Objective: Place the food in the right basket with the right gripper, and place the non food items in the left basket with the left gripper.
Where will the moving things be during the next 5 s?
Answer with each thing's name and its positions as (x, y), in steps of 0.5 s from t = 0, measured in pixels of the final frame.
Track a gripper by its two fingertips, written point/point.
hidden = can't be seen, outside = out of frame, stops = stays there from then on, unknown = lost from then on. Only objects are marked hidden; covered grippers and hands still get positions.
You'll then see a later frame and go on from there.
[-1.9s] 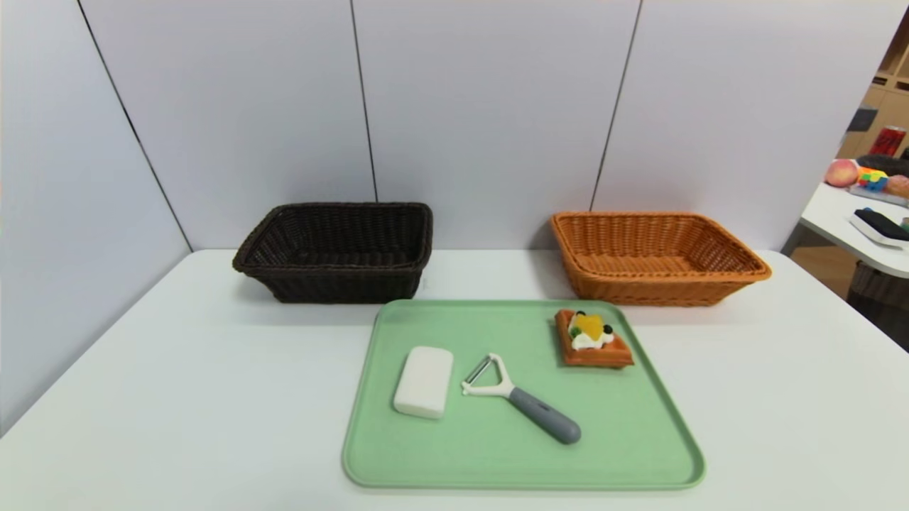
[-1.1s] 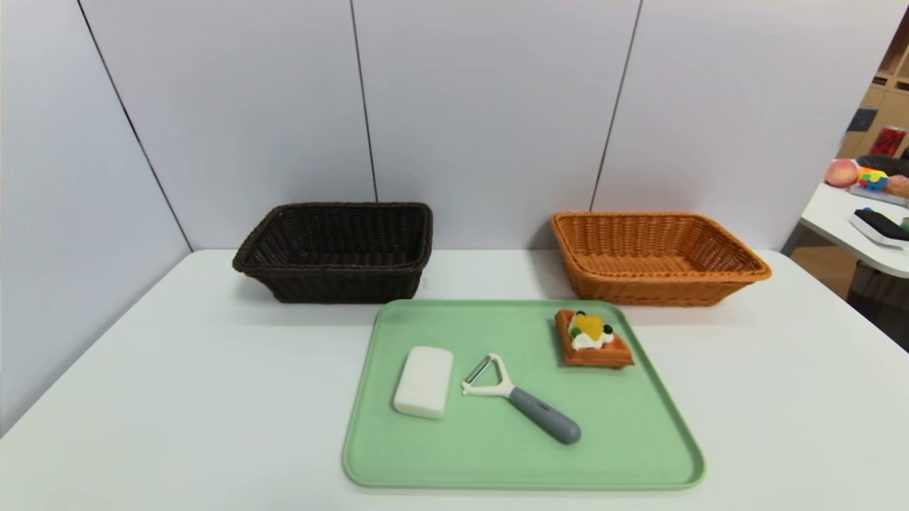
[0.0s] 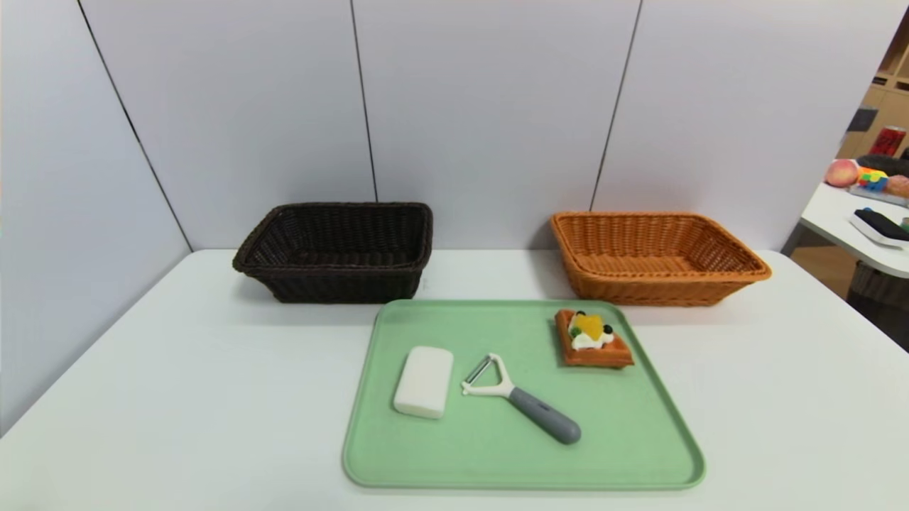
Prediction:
robot's left gripper: outside (41, 431)/(129, 448) (148, 383)/(215, 400) (213, 366)/(276, 390) (279, 336)/(349, 347) (352, 337)/(426, 348) (379, 354)/(456, 359) (384, 362)/(459, 367) (387, 370)/(460, 376) stops
robot's right gripper: outside (869, 466)/outside (809, 429)/(882, 403) (758, 414)/(826, 391) (730, 416)/(793, 389) (716, 415)/(779, 389) (717, 414)/(780, 388) (719, 413)/(782, 388) stops

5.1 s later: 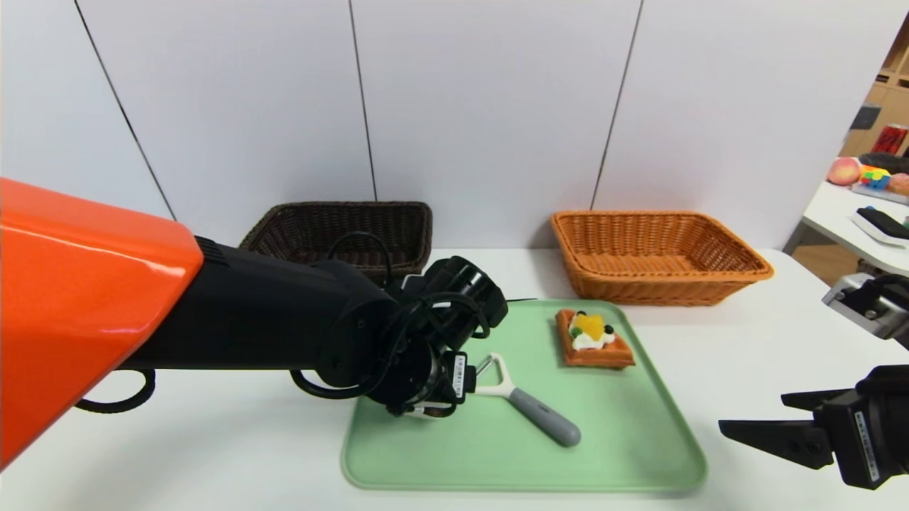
white soap bar: (423, 382) (423, 382) (423, 382) (423, 382) (423, 381) (423, 379) hidden hidden (348, 234) (340, 224) (343, 228)
robot's left gripper: (389, 373)/(460, 379) (387, 371)/(459, 378) (385, 371)/(456, 379) (386, 371)/(456, 379) (400, 372)/(441, 376) (400, 362)/(441, 366) (387, 317)/(430, 324) (346, 242)/(386, 249) (326, 223)/(359, 236) (326, 210)/(353, 226) (340, 216)/(360, 235)
robot's right gripper: (726, 418)/(789, 392) (728, 419)/(792, 394) (730, 421)/(793, 395) (730, 421)/(794, 396) (731, 421)/(795, 396) (732, 423)/(796, 398) (735, 425)/(800, 400) (739, 431)/(803, 405) (741, 440)/(806, 413) (746, 445)/(811, 418) (751, 447)/(817, 423)

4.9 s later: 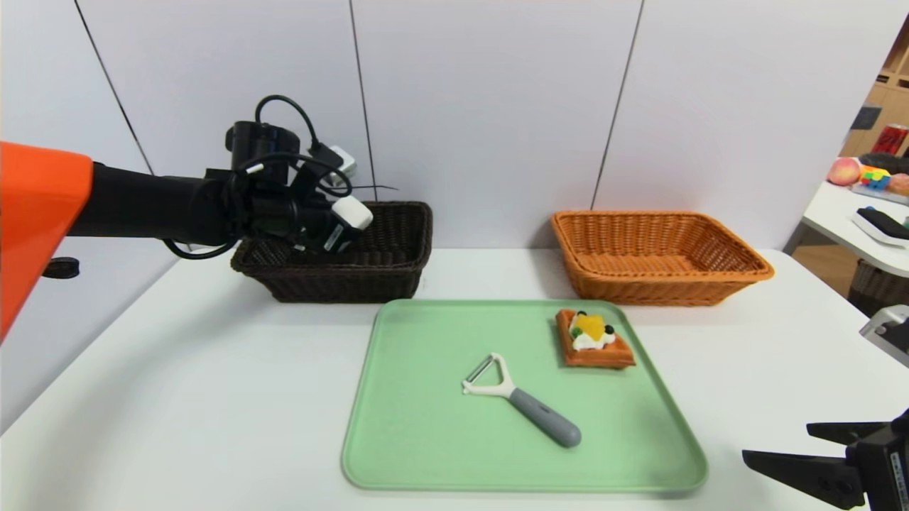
white soap bar: (344, 224) (342, 237) (340, 251) (338, 261) (338, 261) (338, 261) hidden hidden hidden hidden (338, 261)
robot's left gripper: (338, 213)/(360, 232) (341, 222)/(360, 242) (338, 218)/(363, 245) (325, 190)/(363, 214) (310, 232)/(362, 247) (314, 306)/(378, 325) (371, 363)/(452, 391) (441, 385)/(531, 407) (463, 387)/(555, 397) (472, 396)/(557, 400) (481, 390)/(563, 391)

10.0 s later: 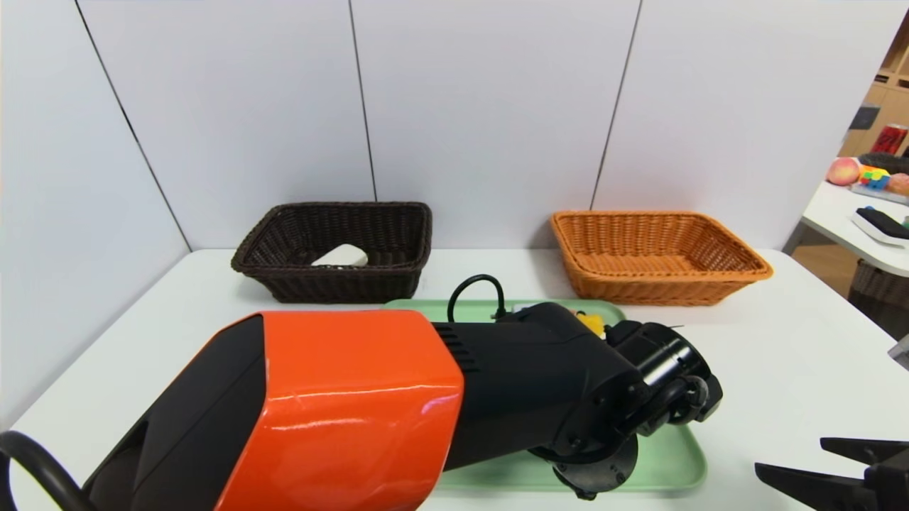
grey-handled peeler: hidden hidden (520, 419) (492, 357) (395, 247) (331, 209) (330, 198) (333, 215) (338, 237) (341, 250) (341, 250)
robot's left gripper: (487, 403)/(563, 399) (509, 402)/(542, 400) (520, 401)/(530, 400) (489, 340)/(499, 339) (381, 243)/(391, 242) (328, 210)/(337, 212) (329, 195)/(336, 199) (334, 212)/(338, 218) (341, 238)/(344, 244) (337, 226)/(350, 253) (339, 193)/(372, 221)
robot's right gripper: (762, 461)/(829, 437) (762, 458)/(829, 434) (762, 458)/(829, 434) (766, 457)/(834, 434) (770, 457)/(838, 433) (775, 464)/(843, 439) stops

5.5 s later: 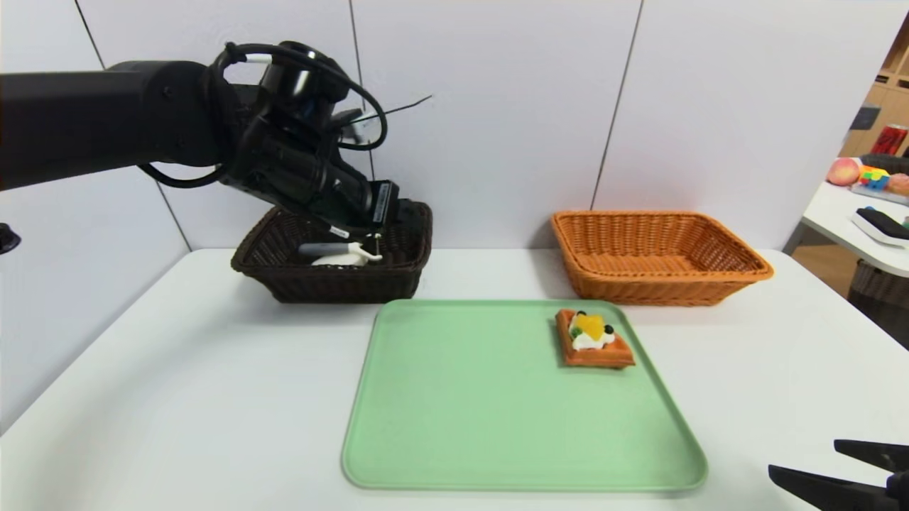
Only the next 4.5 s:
robot's left gripper: (369, 230)/(427, 230) (388, 304)/(455, 309) (382, 344)/(444, 377) (374, 344)/(435, 377) (375, 345)/(436, 377) (381, 338)/(441, 367) (382, 340)/(442, 370) stops
robot's right gripper: (775, 463)/(843, 439) (773, 451)/(841, 428) (721, 360)/(784, 344) (639, 311)/(694, 294) (586, 311)/(642, 293) (568, 317)/(632, 304) (563, 325)/(629, 318) (562, 336)/(627, 327) stops

